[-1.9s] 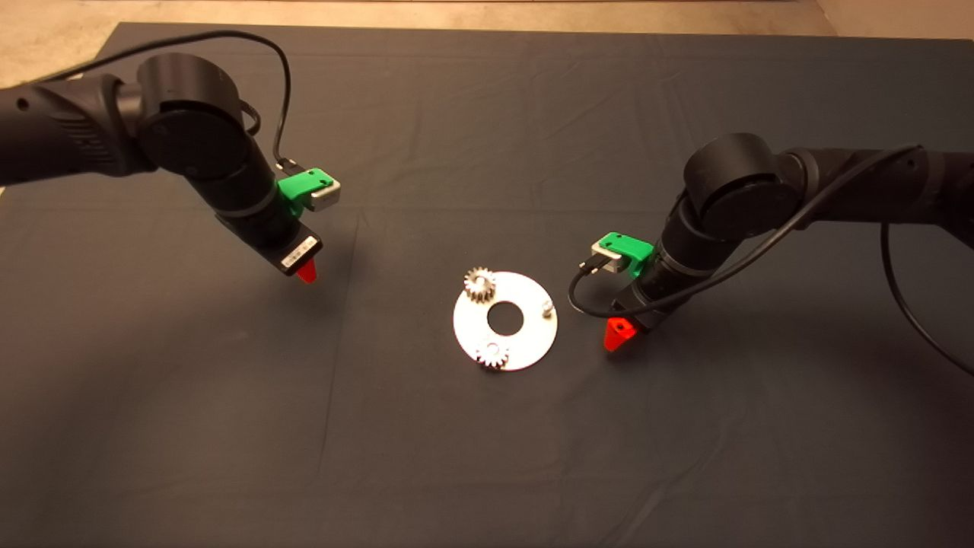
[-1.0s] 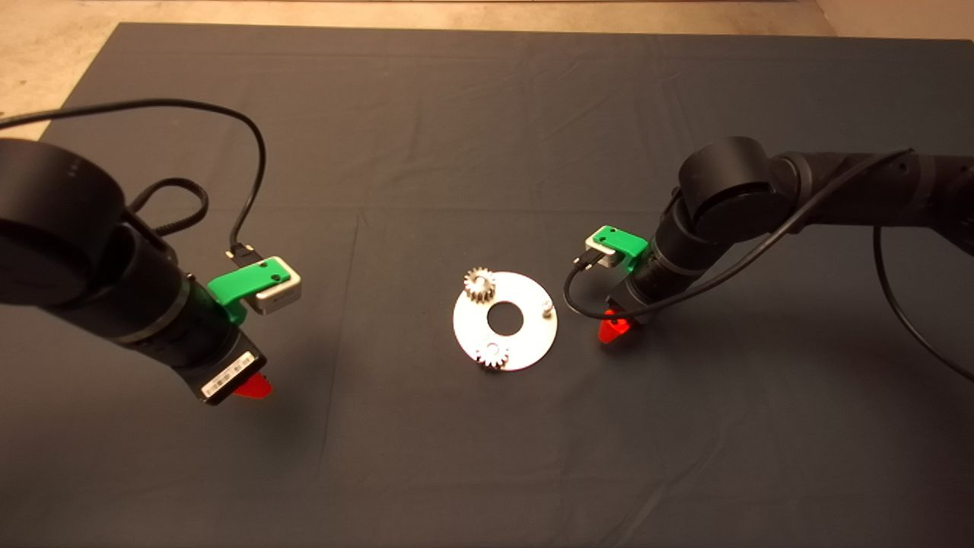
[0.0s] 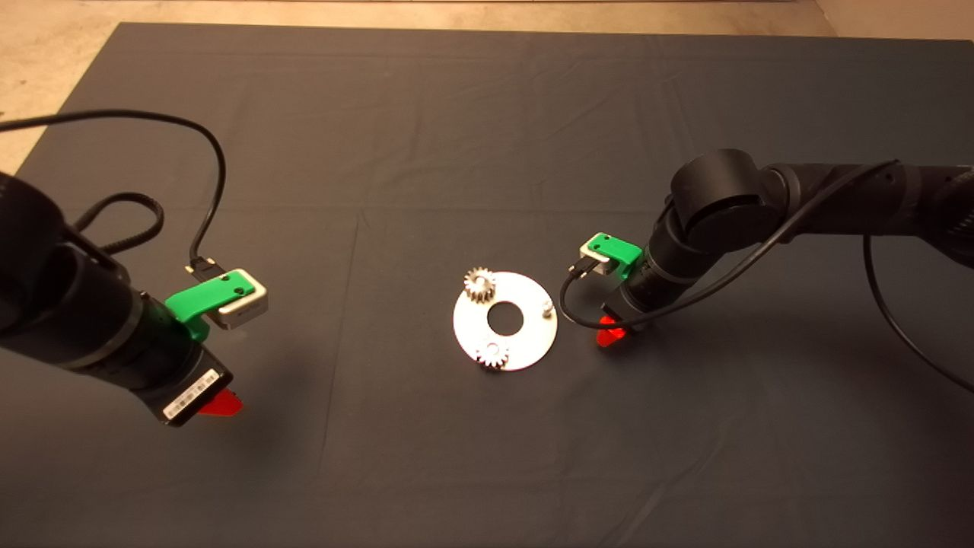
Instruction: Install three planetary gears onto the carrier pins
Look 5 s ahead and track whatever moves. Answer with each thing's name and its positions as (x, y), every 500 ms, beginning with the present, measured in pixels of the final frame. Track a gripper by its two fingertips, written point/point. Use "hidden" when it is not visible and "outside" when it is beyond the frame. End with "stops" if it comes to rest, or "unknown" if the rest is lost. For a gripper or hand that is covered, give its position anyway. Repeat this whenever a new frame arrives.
small silver gear: hidden hidden (629, 311) (629, 311) (629, 311) (629, 311) (629, 311) (628, 310) (626, 302) (621, 284) (605, 299)
robot's left gripper: (199, 374)/(232, 405) (188, 377)/(222, 406) (186, 377)/(220, 407) (185, 382)/(219, 414) (186, 413)/(217, 455) (174, 419)/(206, 465) (162, 444)/(194, 491) (157, 457)/(188, 505) (156, 460)/(187, 509) (156, 461)/(187, 510) (181, 465)/(211, 517)
robot's right gripper: (605, 339)/(642, 304) (609, 326)/(641, 296) (614, 318)/(640, 295) (615, 317)/(638, 296) (614, 317)/(638, 296) (615, 317)/(635, 298) (615, 316)/(633, 299) (615, 316)/(632, 300) (616, 312)/(632, 297) (610, 287)/(626, 271) (590, 297)/(606, 279)

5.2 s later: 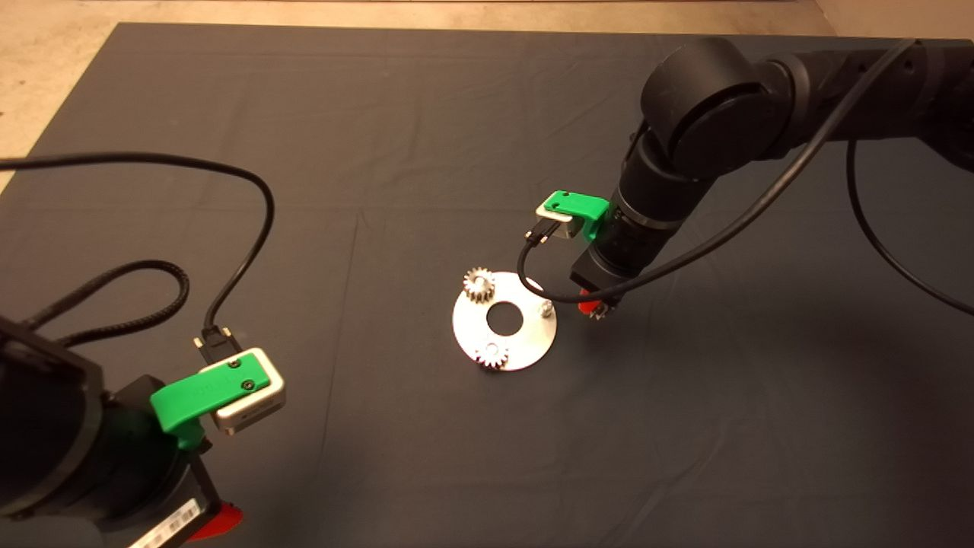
small silver gear: (598, 304) (590, 312) (577, 312) (571, 295) (560, 301) (554, 303) (551, 304) stops
robot's right gripper: (587, 307)/(603, 288) (583, 317)/(598, 296) (569, 318)/(584, 298) (565, 296)/(580, 277) (555, 302)/(569, 283) (546, 304)/(560, 285) (543, 306)/(557, 288) stops

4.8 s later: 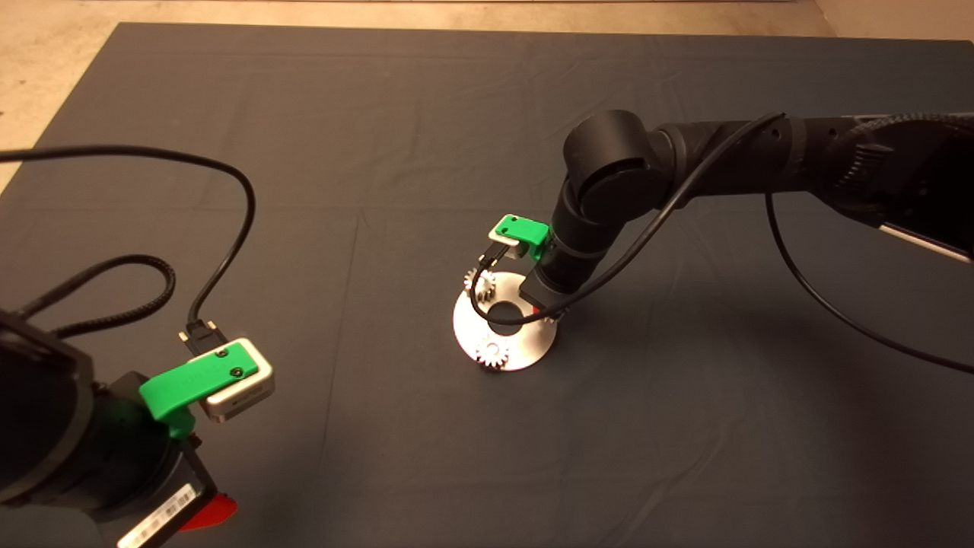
robot's left gripper: (192, 459)/(224, 507) (192, 459)/(224, 507) (192, 459)/(224, 507) (192, 459)/(224, 507) (192, 459)/(224, 507) (192, 459)/(224, 507) (192, 459)/(224, 507) (191, 459)/(223, 507) (209, 457)/(239, 507) (257, 455)/(287, 508) (297, 470)/(332, 524)
robot's right gripper: (539, 311)/(553, 292) (538, 311)/(553, 292) (538, 310)/(553, 292) (537, 309)/(552, 290) (537, 310)/(551, 292) (537, 310)/(551, 292) (535, 312)/(553, 289) (538, 320)/(557, 294) (567, 395)/(589, 363) (609, 469)/(636, 431) (636, 510)/(664, 470)

